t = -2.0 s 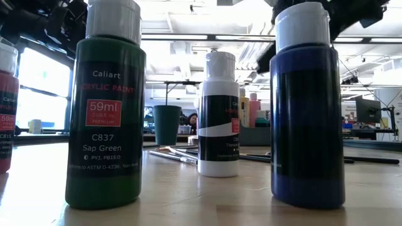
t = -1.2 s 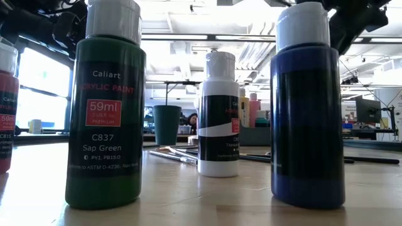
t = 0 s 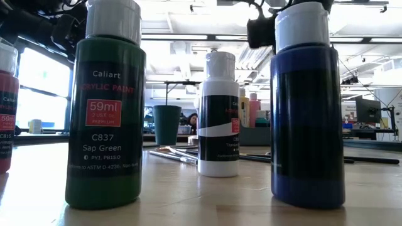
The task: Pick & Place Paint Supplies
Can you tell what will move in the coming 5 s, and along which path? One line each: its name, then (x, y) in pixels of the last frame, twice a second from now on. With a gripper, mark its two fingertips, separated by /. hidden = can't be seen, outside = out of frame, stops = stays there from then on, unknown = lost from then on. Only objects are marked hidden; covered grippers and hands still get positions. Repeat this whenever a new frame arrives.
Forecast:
thin black paintbrush: (332, 158) (332, 158) (332, 158) (332, 158) (332, 158) (332, 158) (332, 158) (327, 142) (267, 89) (239, 56) (221, 35)
robot's left gripper: (120, 55)/(116, 48) (119, 58)/(115, 51) (119, 58)/(115, 51) (119, 58)/(115, 51) (118, 59)/(114, 52) (118, 59)/(114, 52) (118, 59)/(114, 52) (118, 58)/(113, 51) (118, 58)/(113, 51) (119, 57)/(114, 47) (148, 19)/(138, 4)
robot's right gripper: (280, 105)/(280, 107) (266, 111)/(268, 113) (266, 125)/(268, 127) (263, 138)/(265, 139) (268, 155)/(269, 155) (270, 156)/(271, 156) (272, 156)/(272, 156) (257, 130)/(257, 130) (234, 72)/(234, 72) (212, 24)/(212, 24) outside

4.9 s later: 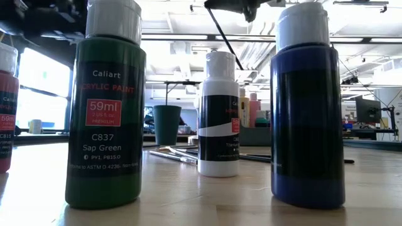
thin black paintbrush: (223, 36) (214, 30) (195, 36) (189, 35) (189, 35) (184, 39) stops
robot's left gripper: (140, 20)/(130, 5) (181, 28)/(174, 14) (188, 18)/(178, 2) (188, 17)/(178, 3) (188, 17)/(179, 4) (188, 18)/(179, 5) (188, 14)/outside (198, 19)/(191, 6) (197, 23)/(192, 10) (195, 17)/(193, 11) (194, 10)/(194, 9)
robot's right gripper: (206, 3)/(206, 3) outside outside outside outside outside outside (177, 3)/(177, 3) stops

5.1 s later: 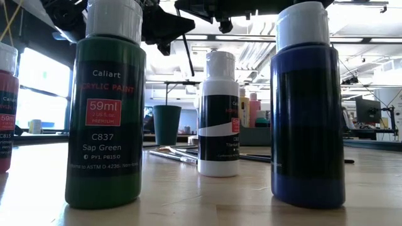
thin black paintbrush: (185, 41) (185, 41) (183, 44) (172, 60) (164, 77) (166, 95) (167, 109) (170, 121) stops
robot's left gripper: (194, 10)/(194, 9) (194, 10)/(194, 9) (194, 15)/(194, 14) (179, 38)/(179, 38) (171, 59)/(171, 59) (173, 78)/(174, 78) (176, 92)/(176, 91) (175, 94)/(177, 93) (177, 69)/(179, 67) (160, 62)/(162, 59) (163, 53)/(164, 50)
robot's right gripper: (177, 4)/(177, 4) (177, 3)/(177, 3) outside/(182, 2) outside/(207, 2) (206, 5)/(209, 10) stops

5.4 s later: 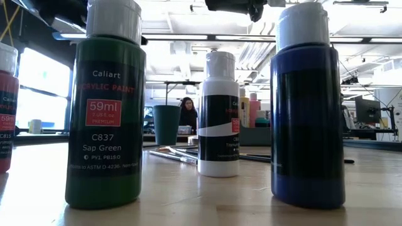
robot's left gripper: (144, 29)/(143, 28) outside outside outside (105, 43)/(105, 43) (77, 28)/(77, 28) (84, 27)/(83, 26) (115, 41)/(114, 40) (122, 30)/(121, 29) (125, 23)/(124, 22) (125, 24)/(124, 23)
robot's right gripper: (207, 2)/(209, 7) (207, 3)/(209, 7) (208, 5)/(209, 10) (208, 5)/(209, 9) (208, 5)/(209, 10) (209, 9)/(210, 13) (209, 8)/(210, 13) outside outside outside outside

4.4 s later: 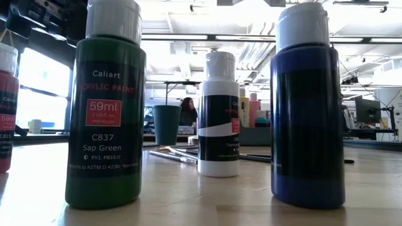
dark blue paint bottle: (307, 108) (307, 108) (307, 108) (307, 108) (307, 108) (307, 108) (307, 108) (307, 108) (307, 108) (300, 79) (294, 50)
robot's left gripper: (125, 23)/(124, 22) (125, 24)/(124, 23) (123, 28)/(122, 27) (120, 36)/(119, 35) (120, 36)/(119, 35) (120, 36)/(119, 35) (120, 38)/(119, 36) (120, 38)/(118, 36) (118, 43)/(116, 42) stops
robot's right gripper: outside outside outside outside outside outside (337, 2)/(263, 45) (342, 12)/(264, 56) (346, 14)/(262, 60) (318, 27)/(275, 51) (308, 12)/(275, 35)

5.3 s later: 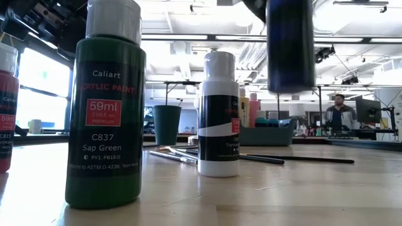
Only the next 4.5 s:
dark blue paint bottle: (290, 33) (269, 9) (268, 24) (274, 58) (276, 88) (277, 105) (275, 119) (274, 126) stops
robot's right gripper: outside outside (266, 10)/(267, 15) (270, 46)/(271, 48) (272, 76)/(274, 78) (274, 91)/(277, 93) (270, 108)/(273, 109) (269, 113)/(273, 114) (270, 103)/(274, 105) (277, 54)/(277, 62)

